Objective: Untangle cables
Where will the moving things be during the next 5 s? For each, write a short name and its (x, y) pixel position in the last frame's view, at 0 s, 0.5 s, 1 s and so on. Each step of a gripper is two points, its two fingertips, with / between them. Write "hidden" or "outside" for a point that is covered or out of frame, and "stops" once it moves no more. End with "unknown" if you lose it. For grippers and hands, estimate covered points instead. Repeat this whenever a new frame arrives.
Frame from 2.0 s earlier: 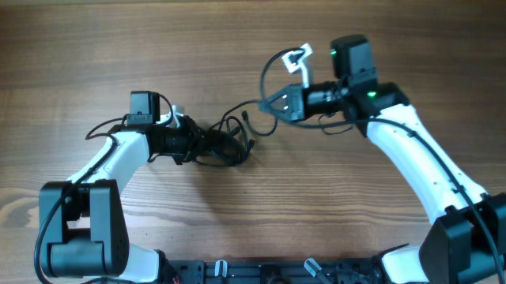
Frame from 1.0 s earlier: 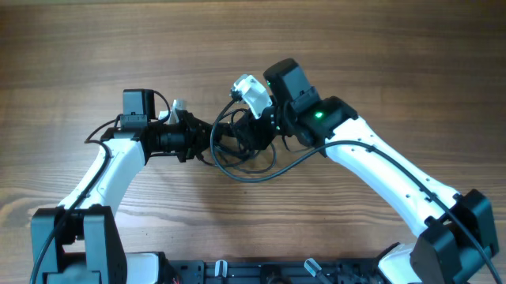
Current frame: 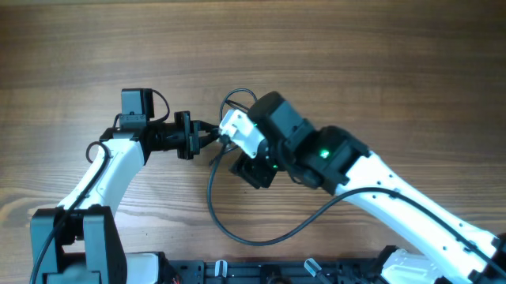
long coiled black cable: (229, 129) (229, 128) (229, 128) (227, 128) (232, 125) (227, 130) (224, 133) (224, 135) (223, 135) (220, 135) (227, 124)
short thin black cable: (244, 128) (243, 127) (243, 126) (243, 126) (265, 117) (262, 131) (258, 141) (257, 143) (258, 144) (259, 143) (265, 128)
robot's left gripper: (223, 134)/(223, 130) (225, 133)/(225, 132) (225, 133)/(225, 131) (223, 131)/(223, 129) (220, 136)/(220, 134) (208, 139)/(208, 137) (208, 139)/(208, 137) (208, 141)/(208, 139) (207, 142)/(207, 140) (200, 132)/(200, 130) (216, 106)/(216, 105)
robot's right gripper: (231, 169)/(244, 146) (243, 159)/(255, 138) (261, 148)/(273, 130) (259, 152)/(259, 152) (281, 115)/(281, 115) (277, 150)/(279, 143) (240, 167)/(246, 136) (237, 146)/(237, 145) (261, 179)/(261, 178) (267, 131)/(267, 131) (292, 103)/(293, 103)

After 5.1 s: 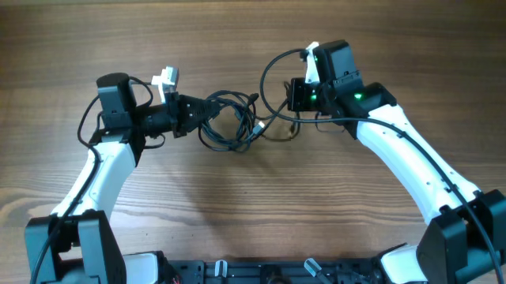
long coiled black cable: (229, 121) (246, 141) (248, 153) (248, 163) (245, 170) (244, 171) (244, 170) (244, 170) (240, 145) (236, 115) (205, 133)
short thin black cable: (266, 125) (280, 124) (280, 134) (281, 146) (281, 155) (278, 155) stops
robot's left gripper: (217, 108)/(217, 107) (238, 125)/(239, 125) (245, 141)/(246, 140) (245, 146)/(249, 145) (240, 144)/(247, 143) (226, 140)/(239, 138) (213, 152)/(236, 157) (215, 153)/(228, 156) (224, 153)/(233, 156) (228, 100)/(229, 100) (180, 103)/(180, 103)
robot's right gripper: (288, 91)/(288, 91) (308, 62)/(308, 62) (294, 71)/(295, 71) (282, 67)/(306, 64) (274, 119)/(298, 116) (272, 125)/(297, 125) (274, 125)/(299, 125) (277, 127)/(303, 125) (277, 127)/(304, 125) (297, 114)/(324, 113) (283, 116)/(304, 110)

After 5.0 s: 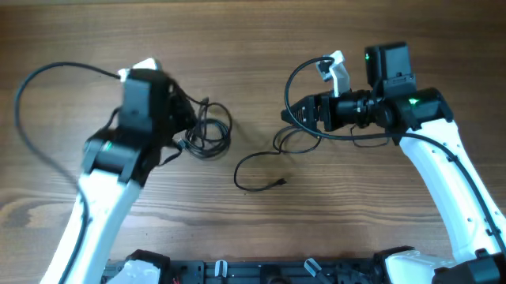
long coiled black cable: (205, 133) (221, 140) stops
short thin black cable: (277, 156) (277, 156) (277, 156) (278, 161) (282, 174) (286, 189) (284, 202) (281, 202) (293, 192) (366, 157) (439, 122)
robot's left gripper: (180, 103)/(180, 103) (196, 138)/(209, 133) (201, 140)/(234, 129) (200, 124)/(235, 115) (198, 120)/(233, 113) stops
robot's right gripper: (283, 116)/(304, 110) (266, 157)/(290, 135) (273, 169)/(289, 147) (281, 145)/(282, 144) (261, 169)/(275, 148) (280, 212)/(294, 201) (279, 206)/(295, 195) (279, 197)/(294, 183) (285, 191)/(285, 190) (325, 107)/(327, 106) (466, 102)/(468, 103)

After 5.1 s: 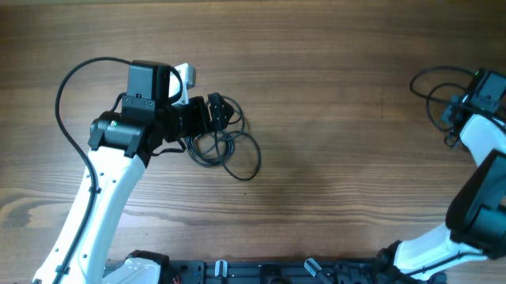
long coiled black cable: (221, 140) (221, 140) (221, 140) (221, 140) (221, 140) (221, 140) (224, 139) (229, 137) (240, 131) (246, 133) (243, 137)
short thin black cable: (454, 115) (459, 127) stops
robot's left gripper: (197, 118)/(232, 110) (197, 118)/(232, 111) (197, 118)/(232, 110) (170, 113)/(170, 113) (188, 149)/(189, 149) (191, 148)/(194, 146) (193, 153)/(199, 150) stops
robot's right gripper: (468, 115)/(470, 116) (443, 94)/(476, 107) (340, 89)/(340, 89) (287, 111)/(287, 111) (236, 129)/(248, 126) (220, 133)/(242, 130) (212, 128)/(237, 127) (250, 121)/(251, 121) (294, 97)/(294, 97) (325, 91)/(344, 93) (286, 99)/(310, 97)

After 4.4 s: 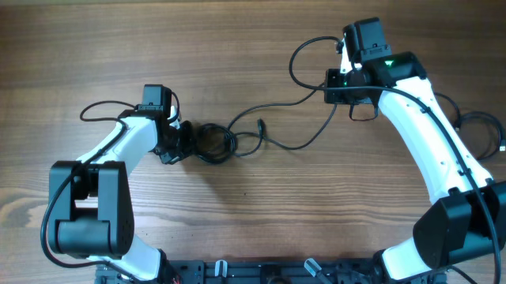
long coiled black cable: (247, 133) (243, 136) (240, 140) (238, 142) (240, 142) stops
robot's right gripper: (334, 92)/(335, 92) (291, 100)/(316, 100) (245, 134)/(245, 134) (246, 174)/(248, 174) (232, 133)/(232, 133) (223, 191)/(226, 191) (244, 142)/(254, 142) (246, 151)/(260, 151) (232, 168)/(246, 155) (245, 168)/(252, 159) (248, 164)/(248, 164)

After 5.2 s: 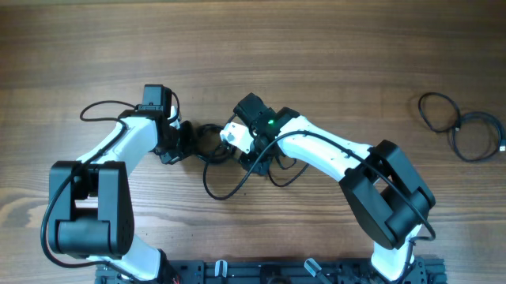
long coiled black cable: (241, 145) (241, 145) (242, 148) (242, 150) (243, 151) (244, 151) (246, 152) (247, 153) (247, 153) (248, 145) (256, 137)
robot's right gripper: (245, 169)/(250, 159) (251, 170)/(255, 159) (231, 158)/(231, 158) (223, 162)/(238, 153) (235, 125)/(246, 110) (252, 126)/(258, 113) (281, 107)/(281, 106) (325, 101)/(337, 99) (263, 124)/(273, 107) (282, 105)/(282, 105) (353, 94)/(353, 94)

